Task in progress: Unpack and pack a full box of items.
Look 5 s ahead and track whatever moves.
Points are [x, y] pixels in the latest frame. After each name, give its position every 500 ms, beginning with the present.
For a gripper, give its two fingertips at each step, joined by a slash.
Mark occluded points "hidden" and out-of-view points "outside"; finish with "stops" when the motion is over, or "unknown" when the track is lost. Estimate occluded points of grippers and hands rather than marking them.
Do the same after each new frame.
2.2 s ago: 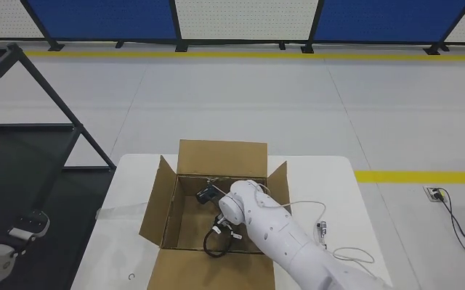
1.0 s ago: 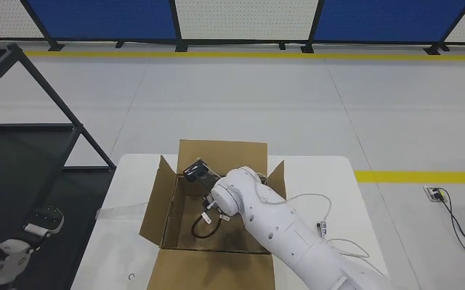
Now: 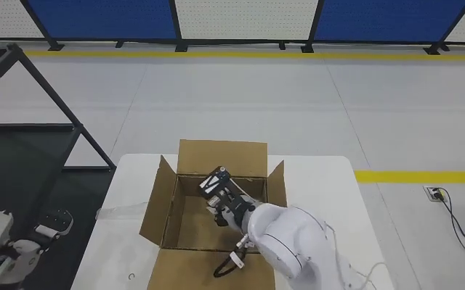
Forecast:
silver metal socket: [217, 201] [274, 196] [331, 190] [332, 196] [323, 204] [319, 210] [316, 214] stops
robot's left gripper: [65, 212]/[2, 215] [82, 209]/[27, 210] [97, 206]/[48, 207] [111, 206]/[71, 204] [110, 203]/[68, 201] [109, 202]/[67, 200] [104, 203]/[61, 202] [104, 204]/[60, 203] [103, 204]/[58, 204] stops
robot's right gripper: [211, 207]/[225, 194] [270, 182]/[289, 173] [333, 184]/[351, 185] [329, 192]/[345, 193] [315, 209]/[330, 209] [313, 212]/[328, 213] [310, 212]/[324, 212] [311, 213]/[325, 214] [309, 213]/[327, 213] [305, 213]/[331, 213] [308, 206]/[343, 209]

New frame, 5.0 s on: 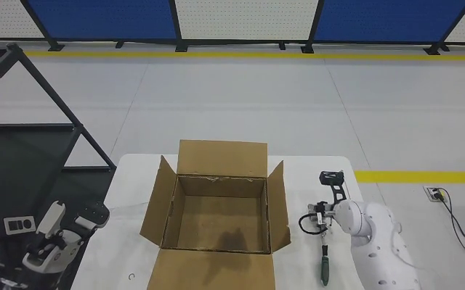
robot's left gripper: [102, 205]/[56, 205] [91, 202]/[35, 206] [30, 200]/outside [15, 205]/outside [24, 208]/outside [23, 208]/outside [24, 207]/outside [31, 203]/outside [39, 199]/outside stops
robot's right gripper: [308, 206]/[343, 209] [318, 183]/[358, 194] [305, 194]/[338, 192] [302, 196]/[334, 193] [274, 219]/[304, 208] [274, 213]/[285, 209] [273, 213]/[286, 208] [318, 204]/[350, 201] [332, 235]/[371, 239] [324, 237]/[364, 237] [312, 247]/[353, 245]

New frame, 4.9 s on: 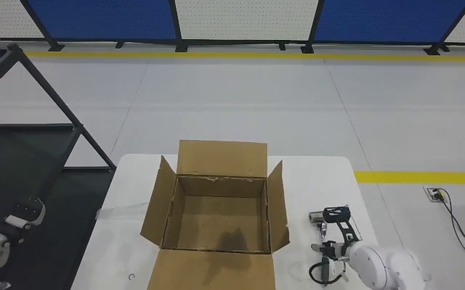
silver metal socket: [317, 216] [317, 216] [317, 216] [317, 216] [317, 216] [317, 216] hidden hidden hidden [320, 208] [328, 208]
robot's right gripper: [312, 247]/[355, 244] [320, 248]/[339, 247] [318, 247]/[334, 246] [326, 247]/[326, 247] [315, 245]/[334, 244] [295, 224]/[331, 222] [297, 210]/[332, 210] [299, 207]/[332, 207] [299, 206]/[330, 206] [311, 205]/[325, 205] [326, 198]/[342, 199]

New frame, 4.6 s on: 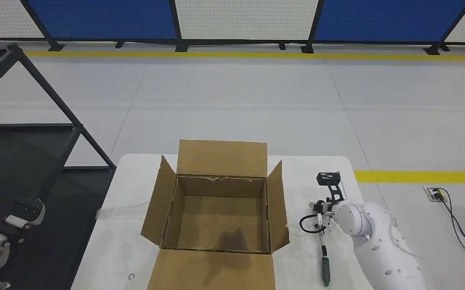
silver metal socket: [320, 208] [331, 208] [333, 207] [302, 207] [282, 208] hidden hidden hidden hidden hidden hidden
robot's right gripper: [312, 204]/[327, 204] [331, 197]/[347, 198] [324, 206]/[342, 201] [294, 206]/[312, 197] [252, 209]/[270, 193] [210, 207]/[224, 194] [218, 214]/[230, 203] [215, 217]/[228, 206] [207, 218]/[231, 198] [201, 216]/[239, 189] [233, 209]/[288, 172]

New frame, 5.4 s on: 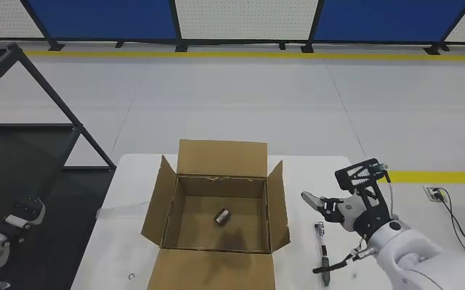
green-handled ratchet wrench: [324, 254] [324, 254] [324, 254] [324, 254] [324, 254] [325, 254] [330, 241] [324, 219] [297, 209] [274, 202] [262, 209]
robot's right gripper: [301, 195]/[354, 177] [326, 235]/[370, 221] [323, 247]/[362, 236] [313, 253]/[352, 240] [318, 251]/[343, 246] [319, 251]/[330, 249] [330, 234]/[331, 234] [314, 209]/[314, 209] [306, 202]/[307, 202] [253, 189]/[254, 188] [222, 198]/[223, 198]

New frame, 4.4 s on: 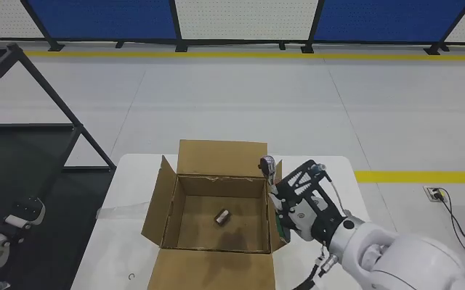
green-handled ratchet wrench: [276, 200] [265, 208] [253, 216] [242, 223] stops
robot's left gripper: [39, 199]/outside [39, 199]/outside [39, 199]/outside [39, 199]/outside [39, 199]/outside [39, 199]/outside [39, 199]/outside [62, 202]/outside [113, 207]/[70, 186] [143, 212]/[125, 192] [161, 218]/[150, 198]
robot's right gripper: [272, 192]/[272, 192] [221, 192]/[221, 192] [231, 207]/[232, 207] [240, 216]/[241, 216] [234, 218]/[245, 211] [216, 208]/[230, 199] [206, 223]/[246, 187] [198, 229]/[238, 187] [249, 204]/[281, 183] [270, 202]/[295, 192] [253, 206]/[276, 199]

